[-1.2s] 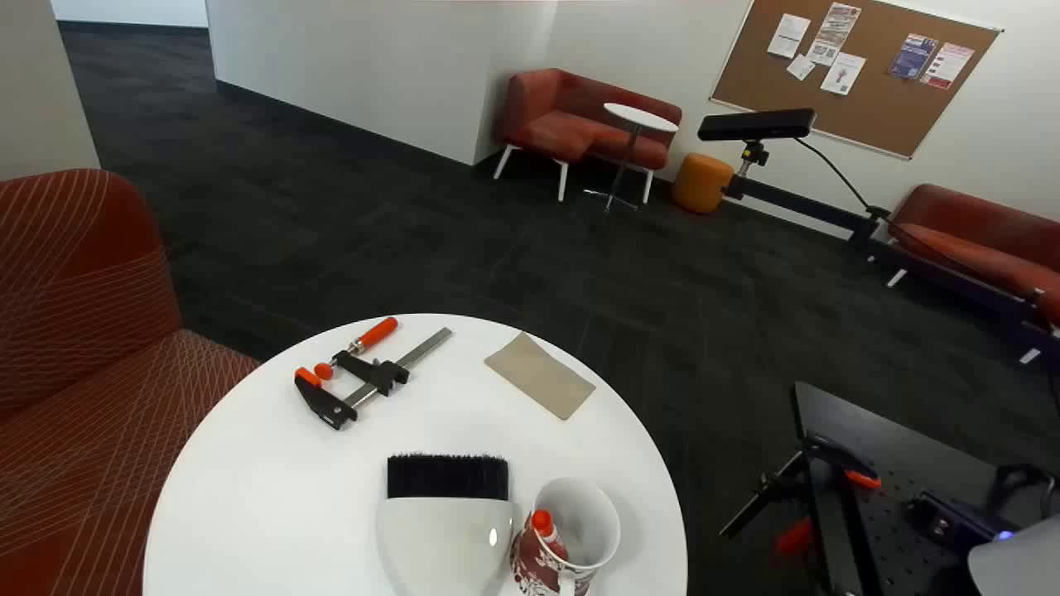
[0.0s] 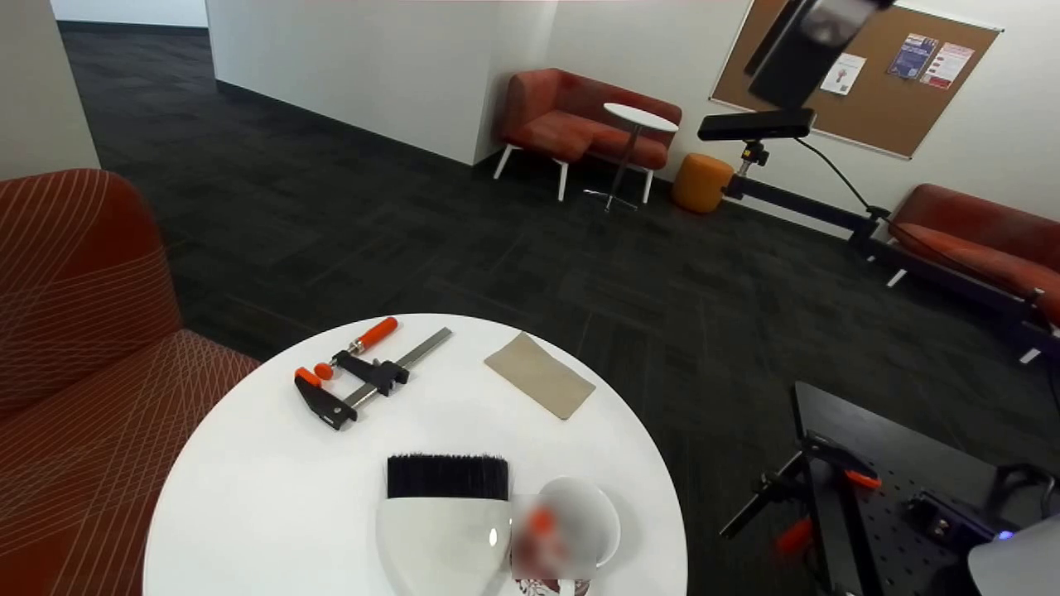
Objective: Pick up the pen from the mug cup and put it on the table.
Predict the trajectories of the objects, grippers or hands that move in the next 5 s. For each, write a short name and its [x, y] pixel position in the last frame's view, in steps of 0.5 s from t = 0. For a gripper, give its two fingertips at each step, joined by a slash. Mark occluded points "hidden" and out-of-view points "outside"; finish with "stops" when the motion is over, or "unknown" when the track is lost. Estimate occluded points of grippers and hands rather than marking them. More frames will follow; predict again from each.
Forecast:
gripper: [751, 77]/[763, 96] [688, 266]/[688, 335] [697, 318]/[700, 396] [654, 337]/[662, 418] [600, 400]/[626, 483] [583, 442]/[610, 525] [582, 445]/[611, 529] [568, 456]/[598, 542] [551, 473]/[580, 560] [538, 490]/[561, 570] [533, 523]/[541, 552]

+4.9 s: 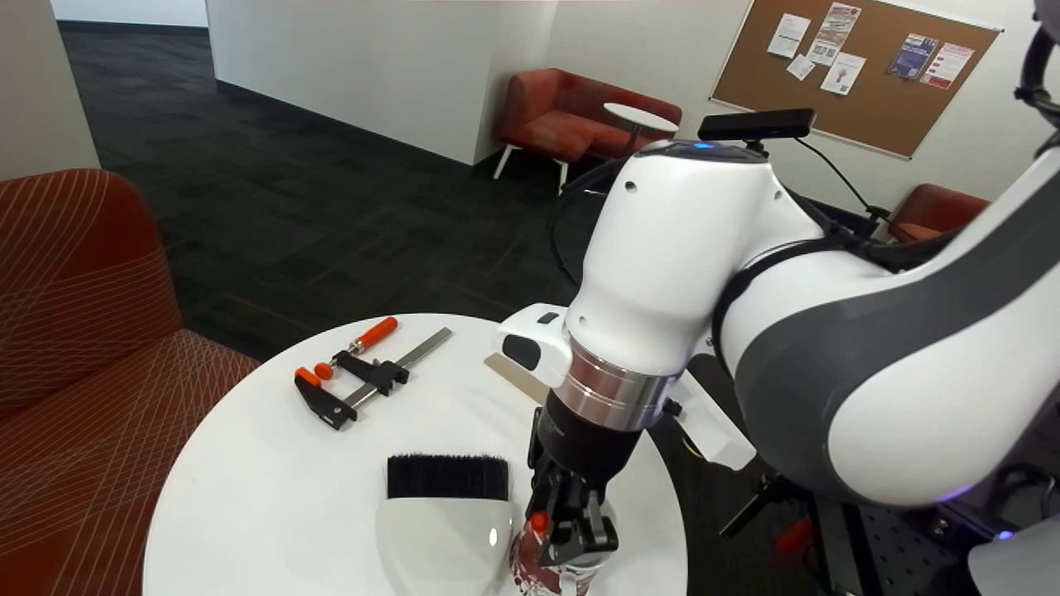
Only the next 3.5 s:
red and white marker pen: [550, 541] [545, 546] [558, 508] [554, 441] [535, 370] [511, 373] [512, 413] [514, 444]
gripper: [533, 516]/[546, 559] [531, 528]/[536, 547] [533, 482]/[534, 500] [558, 380]/[557, 395] [532, 309]/[526, 321] [491, 328]/[483, 338] [496, 382]/[487, 392] [511, 399]/[492, 420]

